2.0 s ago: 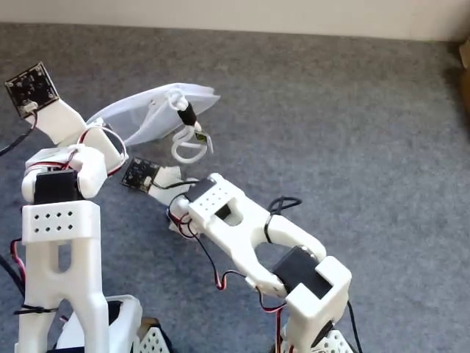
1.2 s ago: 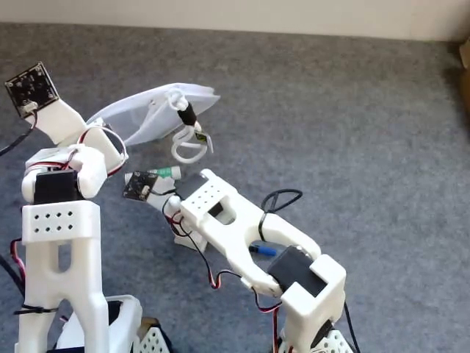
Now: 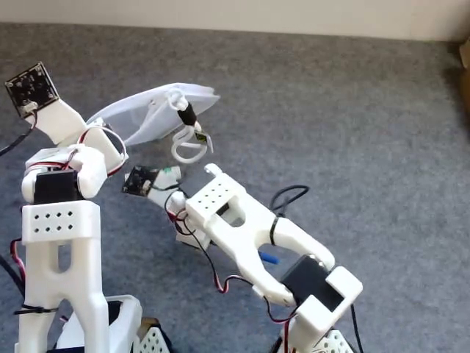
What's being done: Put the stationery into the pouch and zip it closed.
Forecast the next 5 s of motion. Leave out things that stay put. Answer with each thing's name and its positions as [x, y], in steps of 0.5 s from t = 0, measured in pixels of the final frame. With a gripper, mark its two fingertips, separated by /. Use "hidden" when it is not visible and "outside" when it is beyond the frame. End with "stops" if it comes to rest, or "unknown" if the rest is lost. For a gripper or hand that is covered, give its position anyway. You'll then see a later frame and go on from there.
translucent white zipper pouch: [152, 115] [152, 115] [152, 115] [152, 115] [152, 115] [153, 115] [157, 118] [163, 123] [173, 129] [182, 136] [182, 136]
blue pen: [223, 237] [232, 234] [236, 236] [240, 237] [236, 229] [233, 223] [225, 212] [215, 201] [204, 193] [193, 185] [194, 184]
left gripper: [112, 142]/[116, 146] [112, 142]/[116, 146] [112, 142]/[116, 146] [112, 142]/[116, 146] [112, 142]/[116, 146] [113, 142]/[117, 146] [117, 142]/[121, 146] [123, 141]/[127, 146] [131, 142]/[136, 146] [140, 143]/[144, 147] [140, 143]/[144, 147]
right gripper: [202, 232]/[208, 224] [207, 228]/[214, 220] [210, 229]/[217, 221] [213, 229]/[220, 220] [205, 222]/[214, 211] [200, 215]/[209, 204] [194, 207]/[204, 194] [188, 201]/[200, 187] [184, 199]/[200, 184] [181, 196]/[199, 180] [182, 197]/[201, 179]

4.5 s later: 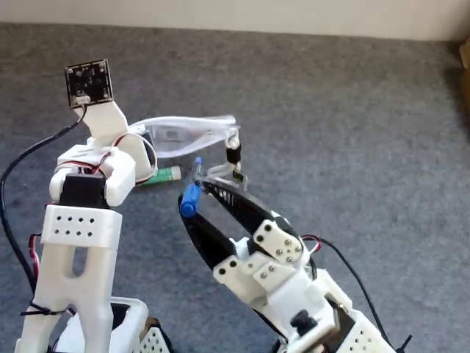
translucent white zipper pouch: [182, 136] [182, 136] [182, 136] [184, 138] [187, 138] [187, 138] [187, 138] [187, 138] [185, 137] [179, 135] [167, 129]
blue pen: [193, 185] [194, 184] [185, 174] [183, 149] [206, 131] [203, 134] [194, 138] [182, 142] [170, 142] [165, 140] [156, 135]
left gripper: [140, 143]/[144, 147] [140, 143]/[144, 147] [140, 143]/[144, 147] [140, 143]/[145, 148] [144, 144]/[148, 149] [144, 144]/[148, 149] [143, 144]/[148, 149] [143, 144]/[148, 149] [141, 144]/[146, 148] [136, 144]/[140, 148] [126, 143]/[130, 147]
right gripper: [181, 196]/[199, 180] [182, 197]/[201, 179] [173, 186]/[191, 168] [173, 158]/[193, 141] [201, 124]/[221, 118] [202, 129]/[222, 121] [194, 137]/[211, 128] [189, 141]/[208, 128] [184, 148]/[208, 128] [171, 167]/[195, 144] [161, 182]/[183, 158]

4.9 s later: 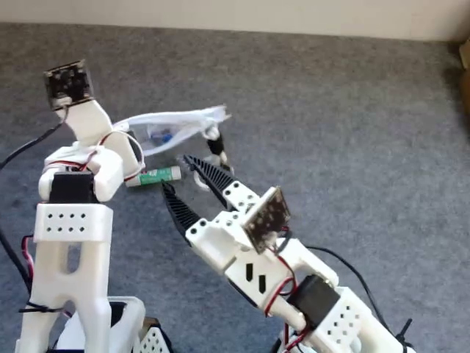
translucent white zipper pouch: [168, 130] [161, 124] [156, 118] [156, 118] [155, 117] [153, 116] stops
blue pen: [157, 136] [150, 133] [144, 130] [144, 130] [143, 130] [138, 132] [131, 136] stops
green and white glue stick: [153, 176] [153, 176] [153, 176] [153, 176] [153, 176] hidden hidden hidden hidden [210, 227] [210, 227]
left gripper: [127, 143]/[131, 147] [121, 143]/[126, 148] [117, 143]/[121, 148] [117, 143]/[121, 148] [117, 143]/[121, 148] [115, 143]/[119, 148] stops
right gripper: [162, 180]/[184, 155] [158, 192]/[179, 167] [157, 203]/[178, 178] [163, 200]/[184, 172] [161, 192]/[182, 164] [162, 190]/[180, 164] [165, 190]/[179, 166] [183, 201]/[194, 178] [205, 214]/[212, 192] [225, 225]/[229, 204] [218, 234]/[223, 211]

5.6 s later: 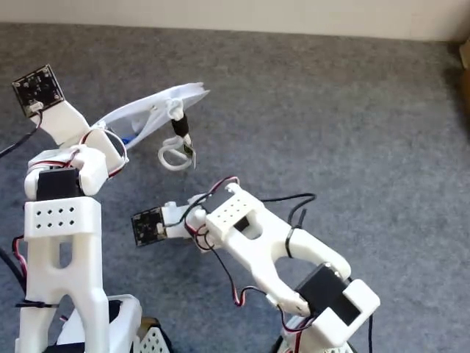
translucent white zipper pouch: [150, 115] [150, 115] [150, 115] [150, 115] [151, 117] [152, 123] [153, 133] stops
blue pen: [130, 137] [130, 137] [130, 137] [130, 137] [131, 138] [132, 142] [130, 151] [131, 153] [133, 153] hidden hidden
green and white glue stick: hidden hidden hidden hidden hidden hidden [178, 198] [168, 195] [155, 193] [148, 175] [142, 154]
left gripper: [112, 143]/[117, 148] [112, 143]/[117, 148] [112, 143]/[117, 148] [112, 143]/[117, 148] [114, 144]/[118, 148] [114, 147]/[119, 152] [114, 156]/[118, 160] [115, 157]/[120, 162] stops
right gripper: [206, 239]/[210, 215] [204, 239]/[207, 217] [202, 238]/[205, 220] [200, 240]/[202, 223] [194, 238]/[199, 219] [181, 228]/[190, 207] [158, 205]/[174, 181] [144, 200]/[162, 175] [133, 200]/[151, 174] [125, 180]/[145, 157] [117, 155]/[141, 136]

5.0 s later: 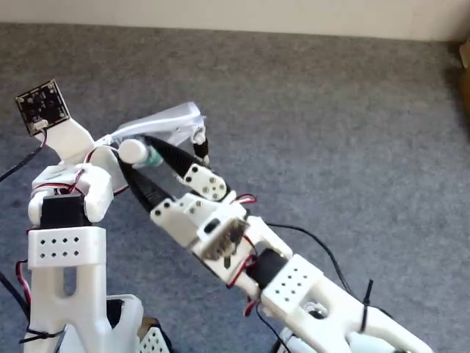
green and white glue stick: [142, 154] [147, 140] [145, 135] [154, 134] [163, 133] [169, 133] [164, 137] [162, 147] [151, 142] stops
right gripper: [117, 155]/[141, 136] [123, 139]/[143, 121] [122, 135]/[145, 116] [134, 132]/[156, 115] [146, 130]/[166, 113] [156, 128]/[176, 111] [156, 132]/[177, 112] [148, 145]/[160, 128] [149, 150]/[166, 124] [153, 152]/[170, 127] [164, 166]/[180, 140]

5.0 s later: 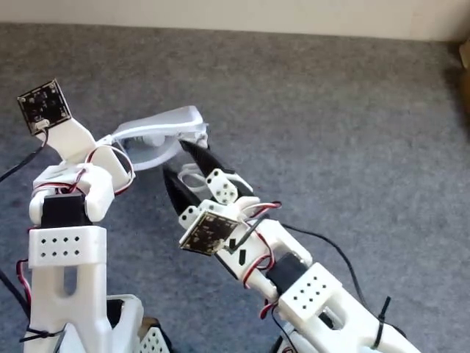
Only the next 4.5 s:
right gripper: [164, 166]/[180, 140] [170, 174]/[187, 148] [191, 156]/[213, 138] [202, 155]/[225, 139] [201, 155]/[224, 139] [198, 154]/[220, 138] [196, 153]/[217, 138] [195, 152]/[213, 140] [194, 152]/[209, 142] [197, 163]/[210, 153]

